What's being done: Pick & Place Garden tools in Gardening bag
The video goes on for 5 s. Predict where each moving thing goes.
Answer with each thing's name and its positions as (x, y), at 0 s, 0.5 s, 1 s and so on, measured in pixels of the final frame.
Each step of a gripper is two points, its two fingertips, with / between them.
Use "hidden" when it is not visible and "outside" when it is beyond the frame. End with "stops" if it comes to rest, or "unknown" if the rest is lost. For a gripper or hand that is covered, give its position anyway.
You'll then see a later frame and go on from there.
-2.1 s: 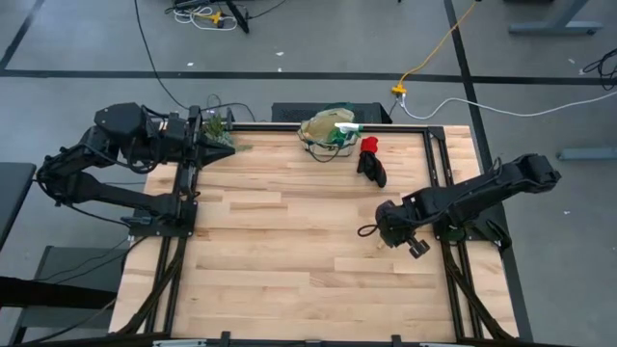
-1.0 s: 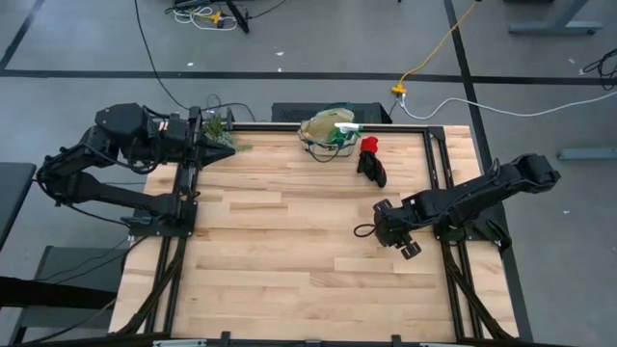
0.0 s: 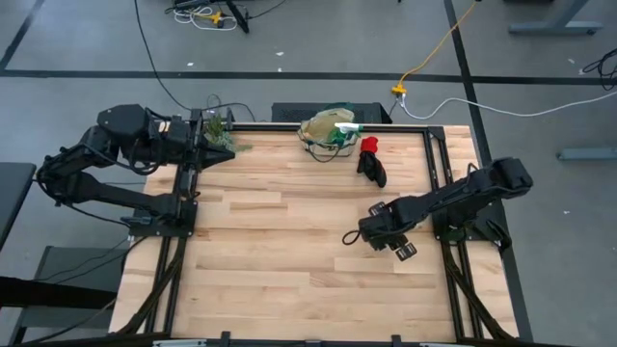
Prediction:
robot's right gripper: (390, 243)/(384, 233) (389, 243)/(383, 233) (389, 242)/(385, 235) (387, 240)/(385, 237) (387, 240)/(385, 238) (377, 241)/(376, 238) (375, 241)/(373, 238) (372, 239)/(371, 236) (375, 236)/(374, 232) (378, 233)/(377, 230) (369, 229)/(368, 225)

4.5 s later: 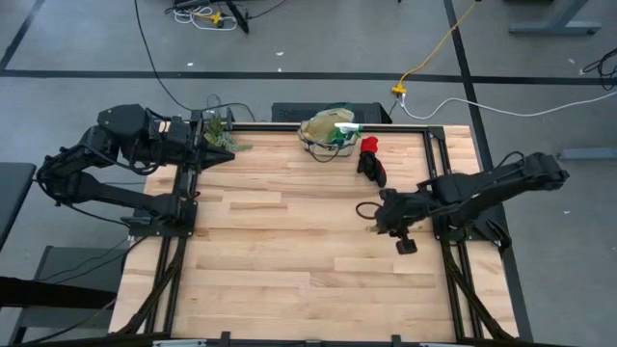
small wooden-handled trowel: (379, 227) (371, 218) (362, 210) (360, 188) (360, 163) (358, 142) (351, 142) (345, 141) (341, 145) (336, 149) (335, 150)
robot's left gripper: (235, 157)/(235, 157) (235, 156)/(235, 156) (235, 154)/(235, 154) (239, 153)/(239, 153) (249, 155)/(249, 155) (249, 151)/(249, 152) (260, 149)/(260, 149) (286, 146)/(286, 146) (308, 140)/(308, 140) (314, 136)/(314, 140) (312, 128)/(315, 145)
robot's right gripper: (378, 233)/(377, 230) (369, 229)/(368, 225) (358, 210)/(358, 206) (353, 176)/(353, 172) (353, 154)/(354, 150) (361, 135)/(361, 131) (349, 138)/(350, 134) (345, 140)/(346, 137) (342, 143)/(342, 139) (333, 148)/(334, 145) (333, 149)/(333, 145)

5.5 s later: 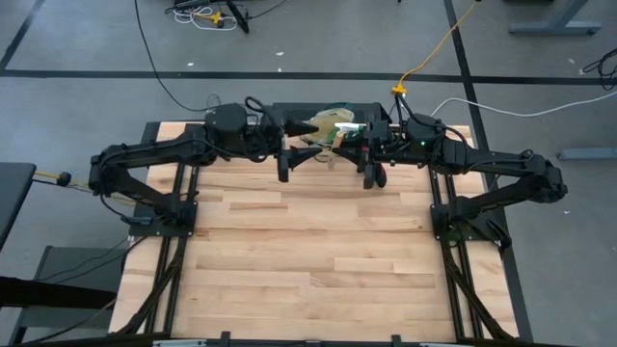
small wooden-handled trowel: (335, 150) (334, 150) (331, 148) (329, 152) (327, 156) (325, 159) stops
robot's left gripper: (318, 130)/(321, 150) (325, 134)/(328, 153) (325, 131)/(328, 150) (325, 131)/(328, 150) (330, 134)/(333, 153) (331, 136)/(334, 154) (332, 142)/(334, 156) (332, 145)/(334, 153) stops
robot's right gripper: (333, 149)/(333, 145) (333, 149)/(333, 145) (328, 148)/(329, 144) (328, 147)/(328, 144) (322, 153)/(323, 149) (322, 157)/(323, 154) stops

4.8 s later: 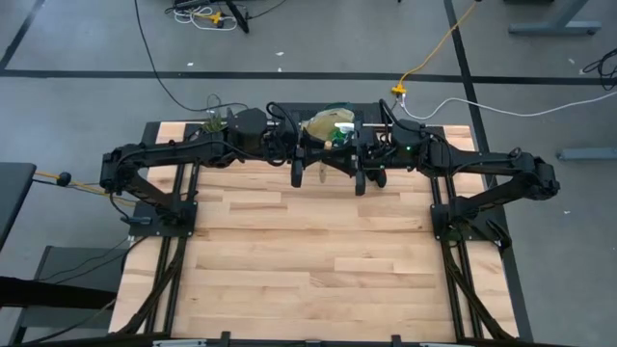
small wooden-handled trowel: (325, 162) (325, 162) (318, 159) (305, 143) (303, 142) (301, 136) (299, 130) (305, 127) (315, 122) (321, 115) (327, 115)
robot's left gripper: (333, 148)/(333, 153) (333, 149)/(333, 154) (326, 144)/(327, 150) (311, 129)/(311, 134) (308, 126)/(309, 132) (305, 114)/(306, 118) (304, 113)/(305, 117) (307, 110)/(308, 115) (322, 104)/(323, 109) (328, 99)/(330, 103) (333, 100)/(335, 105)
robot's right gripper: (323, 159)/(323, 154) (322, 161)/(323, 152) (332, 160)/(332, 147) (348, 158)/(347, 147) (350, 151)/(351, 144) (352, 141)/(352, 141) (368, 141)/(368, 141) (391, 142)/(391, 142) (379, 146)/(379, 146) (370, 148)/(370, 148) (365, 150)/(365, 150)

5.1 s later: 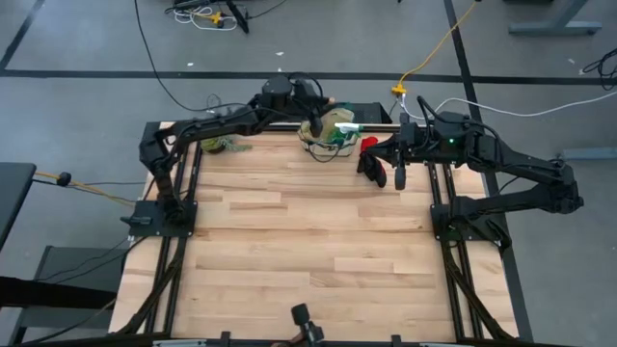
small wooden-handled trowel: (328, 115) (329, 119) (329, 119) (328, 115) (319, 114) (307, 120) (306, 121) (310, 119) (310, 122) (309, 124) (308, 126)
robot's left gripper: (334, 102)/(336, 106) (335, 106)/(337, 110) (334, 107)/(336, 111) (333, 99)/(335, 103) (331, 96)/(332, 100) (308, 103)/(310, 107) (312, 106)/(314, 110) (314, 104)/(316, 108) (315, 106)/(317, 111) (314, 108)/(317, 113) (313, 106)/(318, 116)

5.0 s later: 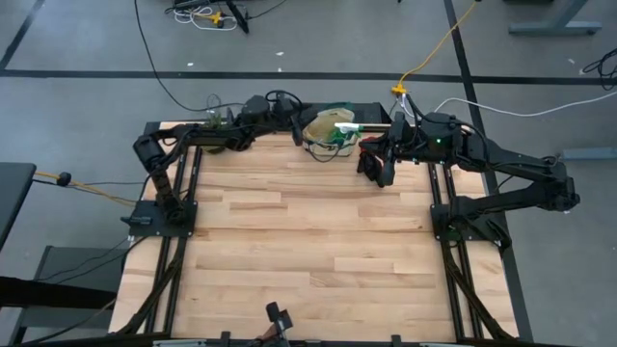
robot's left gripper: (313, 106)/(318, 116) (310, 100)/(316, 111) (304, 101)/(309, 113) (296, 104)/(301, 117) (297, 112)/(301, 126) (301, 120)/(305, 134) stops
robot's right gripper: (359, 145)/(359, 145) (359, 145)/(359, 145) (360, 146)/(360, 146) (364, 143)/(365, 142) (369, 146)/(371, 142) (373, 154)/(379, 145) (383, 157)/(394, 148) (379, 169)/(391, 164) (379, 170)/(390, 168) (372, 160)/(385, 157) (364, 159)/(379, 154)

